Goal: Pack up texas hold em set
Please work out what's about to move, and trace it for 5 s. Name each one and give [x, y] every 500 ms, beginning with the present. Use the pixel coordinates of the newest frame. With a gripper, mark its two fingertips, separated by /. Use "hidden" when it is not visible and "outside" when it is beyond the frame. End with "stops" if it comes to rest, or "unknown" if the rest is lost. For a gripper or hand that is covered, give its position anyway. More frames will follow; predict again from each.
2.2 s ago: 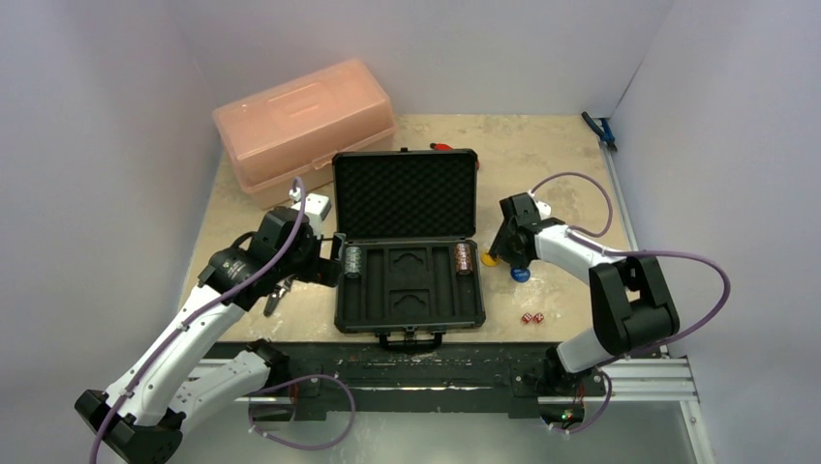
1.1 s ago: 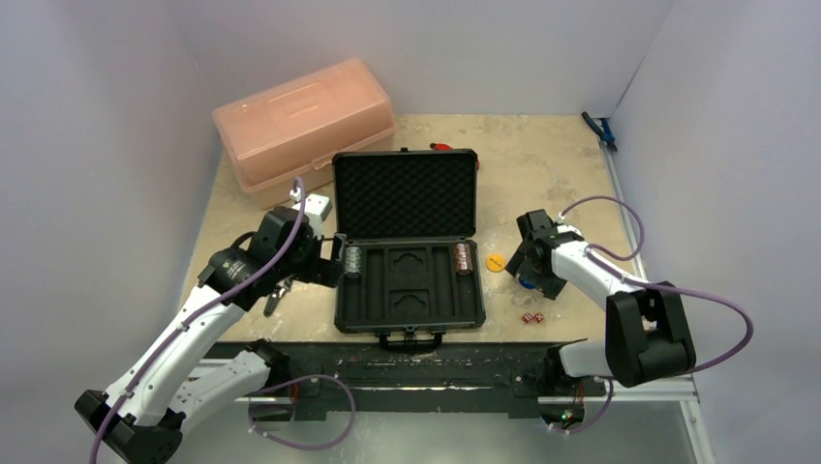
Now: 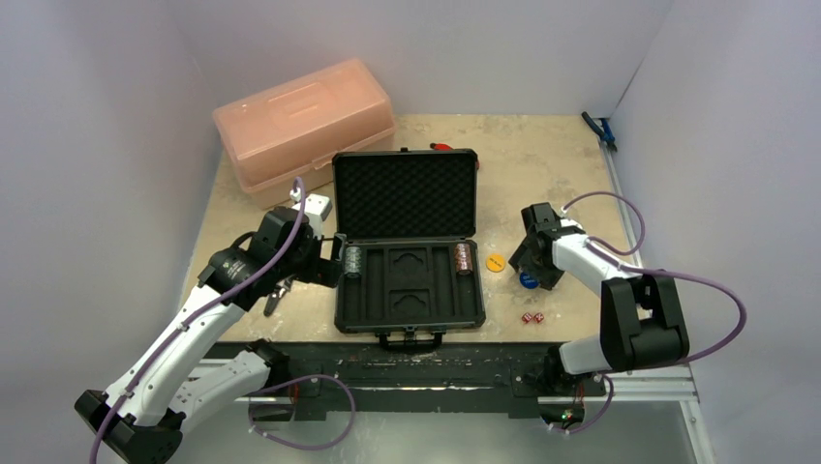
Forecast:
blue round poker button: [529, 279] [527, 278] [525, 277] [525, 277] [525, 276] [527, 271] [526, 260] [505, 236] [463, 243] [421, 251] [414, 256]
robot's right gripper: [520, 269]/[541, 284] [521, 269]/[539, 282] [521, 270]/[536, 280] [522, 269]/[536, 279] [522, 269]/[536, 279] [524, 263]/[539, 272] [524, 252]/[539, 261] [501, 227]/[517, 234] [457, 229]/[474, 233] [412, 242]/[430, 242] [398, 253]/[416, 252]

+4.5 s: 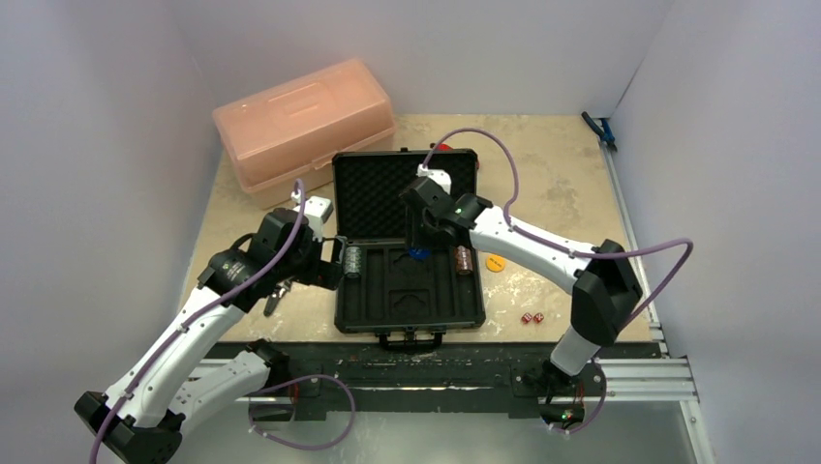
blue round poker button: [418, 251] [414, 257] [410, 262] [408, 264] [408, 264] [408, 264] [408, 264] [408, 264] hidden hidden [408, 264]
robot's right gripper: [410, 243]/[427, 243] [397, 253]/[415, 252] [398, 258]/[415, 256] [398, 260]/[415, 257] [402, 258]/[418, 255] [399, 261]/[415, 258] [399, 263]/[415, 259] [399, 262]/[415, 259] [396, 263]/[418, 259] [391, 268]/[425, 260] [409, 243]/[448, 239]

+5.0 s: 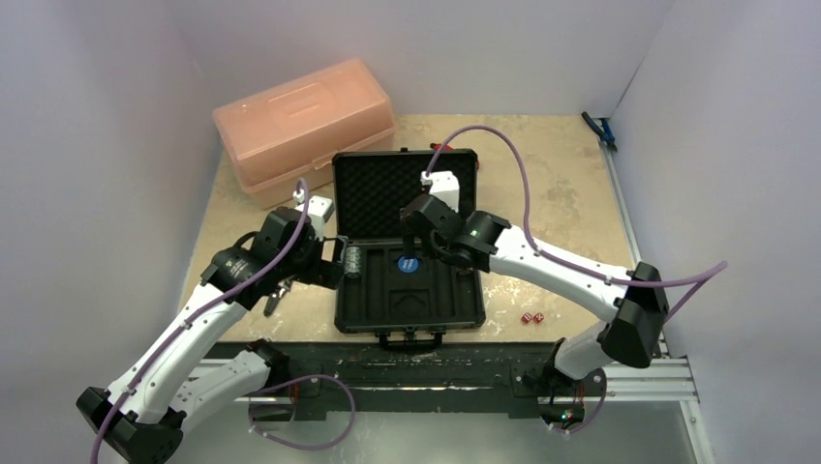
robot's right gripper: [414, 242]/[453, 238] [486, 241]/[524, 249] [493, 244]/[529, 254] [487, 250]/[522, 258] [485, 254]/[518, 261] [487, 257]/[516, 263] [491, 257]/[515, 265] [494, 262]/[521, 274] stops

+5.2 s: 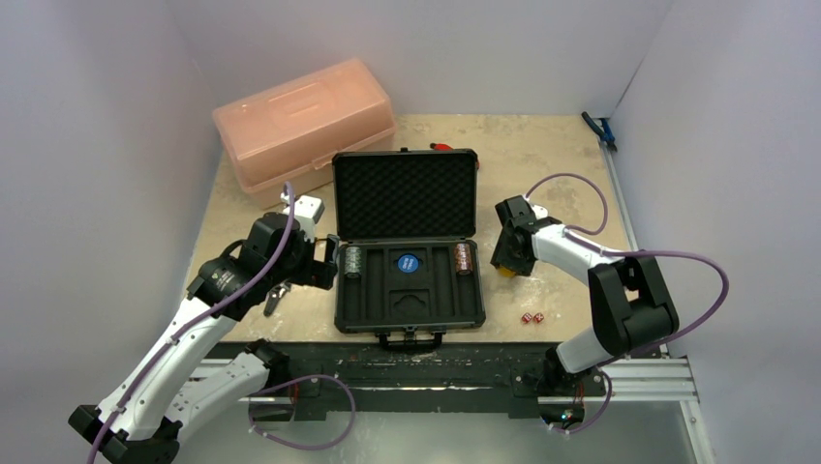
yellow round poker button: [507, 268] [509, 262] [511, 254] [471, 249] [436, 247] stops
robot's right gripper: [499, 266]/[514, 272] [502, 267]/[518, 272] [505, 251]/[521, 257] [485, 245]/[502, 248] [461, 257]/[461, 257] [434, 250]/[459, 251] [423, 249]/[452, 250] [421, 252]/[448, 251] [421, 252]/[445, 251] [424, 250]/[442, 249] [429, 248]/[447, 247]

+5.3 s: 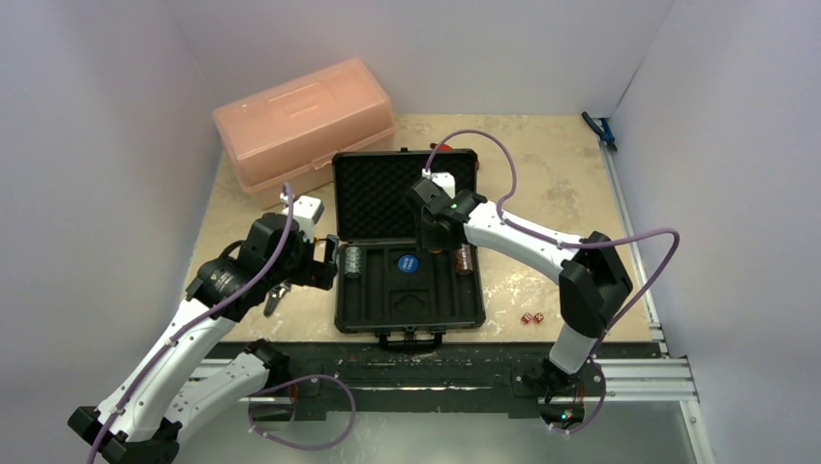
yellow round poker button: [436, 244] [432, 246] hidden hidden hidden hidden [410, 305] stops
robot's right gripper: [426, 246]/[444, 245] [419, 252]/[438, 251] [406, 279]/[425, 277] [400, 296]/[419, 294] [403, 305]/[422, 304] [401, 307]/[420, 306] [401, 307]/[420, 306] [397, 306]/[422, 305] [393, 304]/[424, 302] [402, 283]/[442, 283] [481, 284]/[516, 304]

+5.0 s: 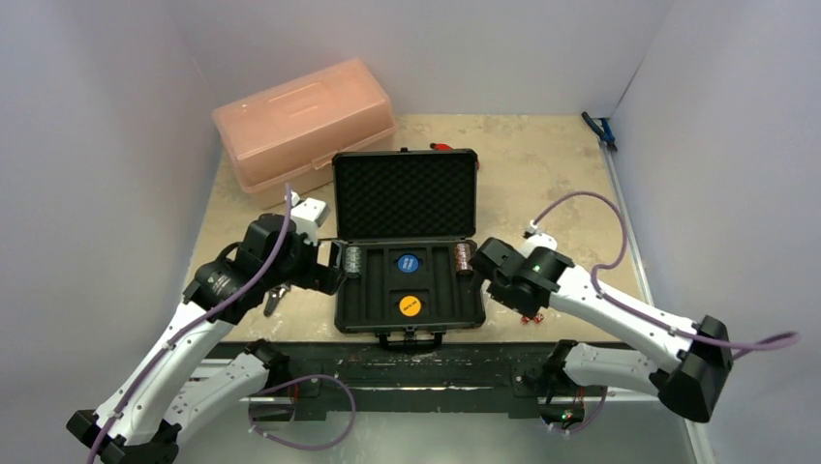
red die: [539, 317] [539, 317] [539, 317] [538, 315] [536, 313] [536, 310] [535, 292] [531, 270] [526, 251] hidden hidden
robot's right gripper: [482, 284]/[516, 304] [518, 269]/[545, 298] [534, 291]/[552, 316] [532, 304]/[542, 320] [534, 309]/[539, 316] [536, 310]/[538, 314] [536, 287]/[539, 291] [527, 262]/[531, 265] [521, 247]/[524, 249] [504, 245]/[507, 247] [484, 244]/[488, 245]

